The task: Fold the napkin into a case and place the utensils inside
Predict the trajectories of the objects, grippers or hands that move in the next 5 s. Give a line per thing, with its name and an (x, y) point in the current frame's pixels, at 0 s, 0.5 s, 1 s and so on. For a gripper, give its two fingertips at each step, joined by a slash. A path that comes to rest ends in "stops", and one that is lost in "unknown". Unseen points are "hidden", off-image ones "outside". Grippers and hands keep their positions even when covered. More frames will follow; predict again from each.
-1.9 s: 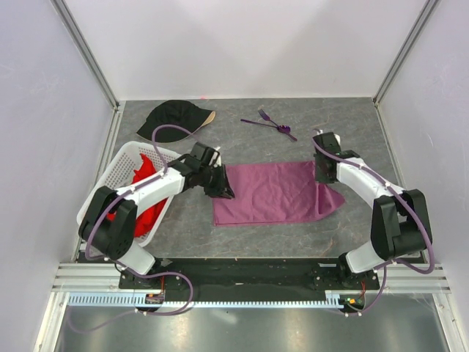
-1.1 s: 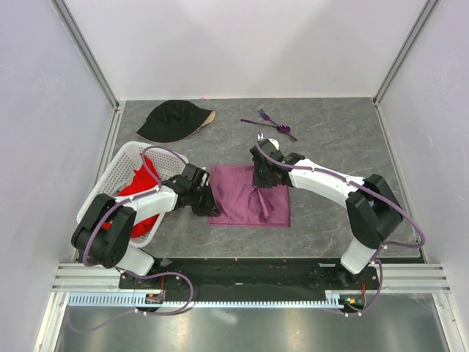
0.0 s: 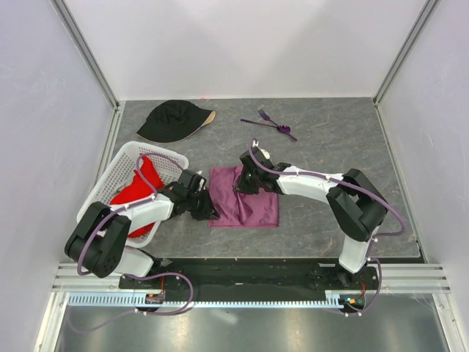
purple cloth napkin: (244, 197) (243, 197) (241, 199) (239, 199) (239, 199) (239, 199) (235, 200) (226, 203) (223, 203) (222, 202) (229, 201)
robot's left gripper: (218, 216)/(218, 216) (218, 217)/(219, 216) (216, 217)/(218, 217) (211, 214)/(216, 212) (212, 207)/(217, 205) (210, 208)/(212, 207) (210, 214)/(211, 214) (210, 213)/(210, 213) (212, 187)/(213, 186) (229, 179)/(229, 179) (234, 176)/(234, 176)
robot's right gripper: (235, 189)/(235, 189) (231, 188)/(231, 188) (225, 192)/(225, 192) (213, 187)/(227, 191) (225, 186)/(243, 188) (233, 189)/(246, 190) (234, 189)/(241, 190) (219, 193)/(223, 193) (229, 186)/(235, 188) (243, 202)/(243, 202) (253, 201)/(253, 201)

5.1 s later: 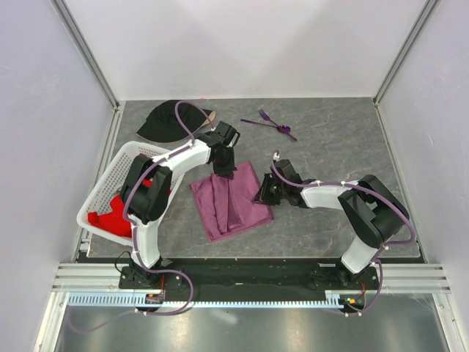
purple cloth napkin: (231, 200) (230, 200) (230, 200) (230, 200) (230, 200) (237, 199) (246, 197) (249, 196) (251, 196) (254, 195) (255, 196)
robot's left gripper: (232, 178)/(232, 178) (205, 184)/(205, 184) (209, 178)/(210, 178) (231, 181)/(232, 181) (209, 194)/(209, 194) (207, 186)/(208, 186) (224, 194)/(225, 194) (229, 197)/(230, 196) (223, 179)/(225, 179) (218, 184)/(218, 184) (211, 196)/(211, 196)
robot's right gripper: (254, 200)/(254, 200) (253, 200)/(253, 200) (252, 199)/(252, 199) (252, 200)/(252, 200) (252, 200)/(252, 200) (251, 199)/(251, 199) (268, 192)/(268, 192) (276, 200)/(276, 200) (290, 197)/(290, 197) (257, 196)/(258, 196) (254, 222)/(256, 223)

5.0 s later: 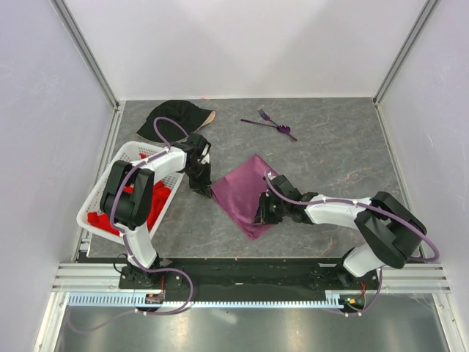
purple cloth napkin: (254, 196) (262, 191) (265, 188) stops
robot's left gripper: (211, 196)/(211, 196) (214, 181)/(220, 179) (221, 186)/(226, 185) (223, 192)/(227, 191) (222, 198)/(227, 197) (223, 198)/(227, 197) (221, 199)/(226, 198) (224, 198)/(230, 196) (227, 202)/(232, 201) (229, 201)/(229, 201) (229, 204)/(229, 204)
robot's right gripper: (253, 222)/(255, 222) (281, 201)/(286, 201) (282, 214)/(290, 218) (282, 217)/(287, 220) (281, 220)/(285, 222) (280, 221)/(282, 222) (289, 217)/(289, 217) (286, 212)/(293, 215) (285, 213)/(292, 217) (287, 215)/(292, 220) (292, 216)/(295, 219)

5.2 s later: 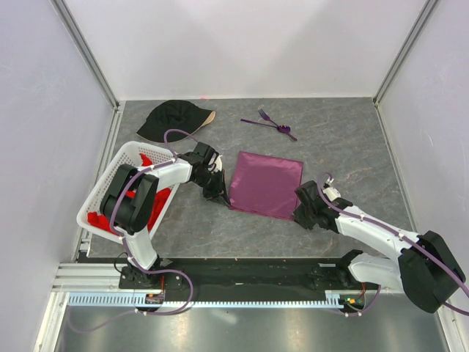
robot's left gripper: (230, 204)/(230, 204) (230, 204)/(230, 204) (230, 204)/(230, 204) (230, 202)/(230, 202) (233, 198)/(233, 198) (235, 205)/(235, 205) (237, 214)/(237, 214) (237, 211)/(237, 211) (239, 203)/(239, 203) (239, 215)/(239, 215) (233, 219)/(240, 217)
robot's right gripper: (292, 216)/(295, 219) (292, 217)/(294, 219) (291, 216)/(291, 216) (292, 214)/(292, 214) (296, 208)/(296, 208) (298, 209)/(298, 209) (303, 214)/(303, 214) (299, 213)/(299, 213) (298, 197)/(298, 197) (303, 208)/(303, 208) (306, 215)/(306, 215)

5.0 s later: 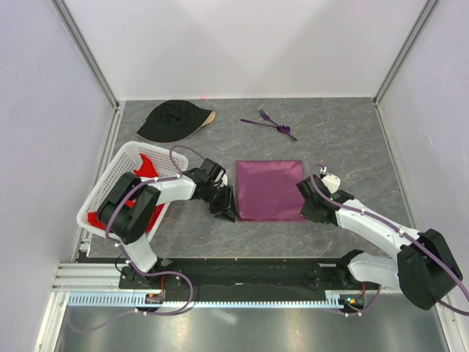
robot's left gripper: (235, 220)/(239, 218) (241, 206)/(244, 205) (241, 218)/(242, 218) (241, 218)/(242, 218) (247, 195)/(250, 195) (243, 173)/(243, 173) (241, 168)/(241, 168) (237, 168)/(239, 167) (252, 198)/(252, 198) (245, 211)/(245, 211) (244, 214)/(244, 214)
robot's right gripper: (306, 215)/(306, 215) (307, 215)/(307, 215) (308, 214)/(310, 214) (296, 203)/(301, 205) (293, 198)/(302, 201) (293, 166)/(294, 167) (297, 164)/(297, 164) (295, 162)/(299, 163) (298, 194)/(308, 196) (301, 210)/(305, 211) (302, 210)/(307, 212)

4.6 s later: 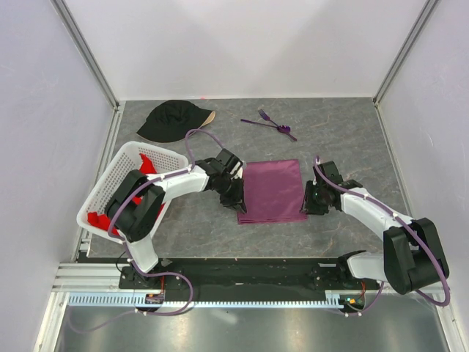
robot's left gripper: (246, 212)/(246, 212) (244, 215)/(244, 215) (244, 214)/(244, 214) (244, 214)/(244, 214) (244, 214)/(244, 214) (244, 213)/(244, 213) (244, 213)/(244, 213) (242, 215)/(242, 215) (241, 220)/(241, 220) stops
robot's right gripper: (301, 211)/(305, 212) (302, 210)/(307, 211) (302, 211)/(307, 212) (303, 211)/(306, 212) (305, 211)/(305, 211) (304, 211)/(305, 212) (303, 211)/(303, 211) (302, 206)/(302, 206) (279, 186)/(279, 186) (254, 172)/(254, 172) (248, 168)/(248, 168)

